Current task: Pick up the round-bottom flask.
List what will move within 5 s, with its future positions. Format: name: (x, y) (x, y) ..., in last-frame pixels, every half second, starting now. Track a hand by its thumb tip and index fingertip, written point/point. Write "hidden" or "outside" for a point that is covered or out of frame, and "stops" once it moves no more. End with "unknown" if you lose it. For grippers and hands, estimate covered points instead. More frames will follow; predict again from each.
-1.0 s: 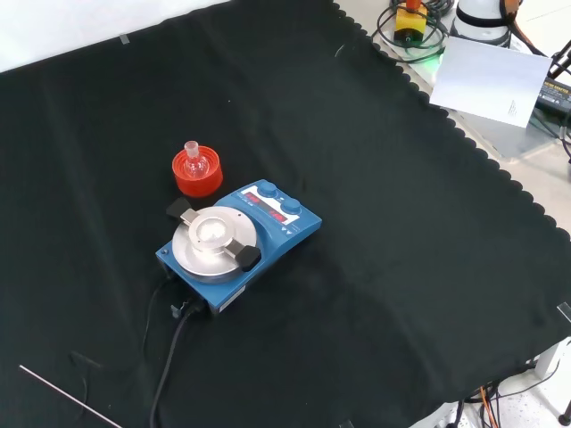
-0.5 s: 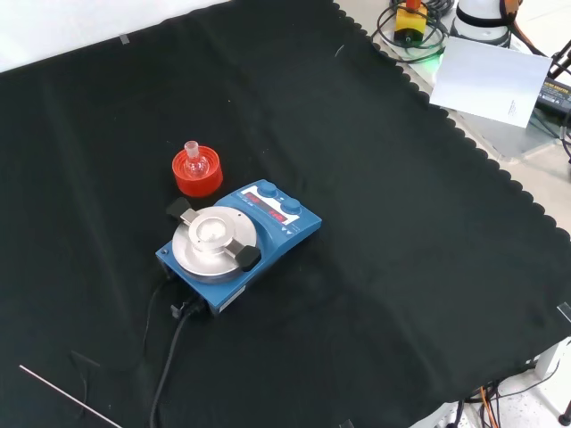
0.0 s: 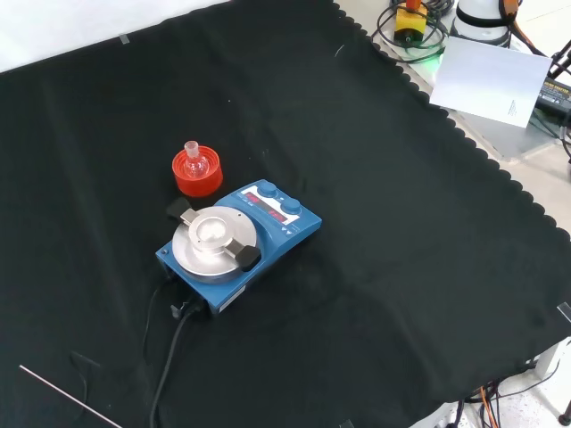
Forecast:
white robot hand: outside outside (239, 18)/(189, 8) (216, 50)/(163, 37) (204, 79)/(151, 68) (203, 102)/(153, 95) (205, 119)/(156, 114) (208, 129)/(161, 126) (209, 137)/(165, 135) (211, 145)/(167, 144) (210, 151)/(171, 150)

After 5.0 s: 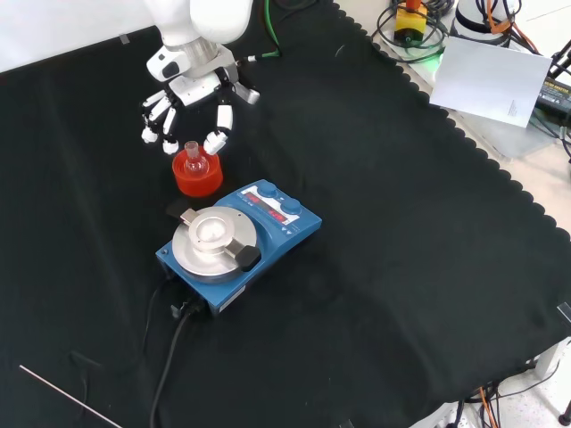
clear round-bottom flask: (195, 161) (195, 161) (195, 161) (195, 161) (195, 161) (195, 162) (195, 162) (195, 163) (195, 163) (192, 161) (187, 152)

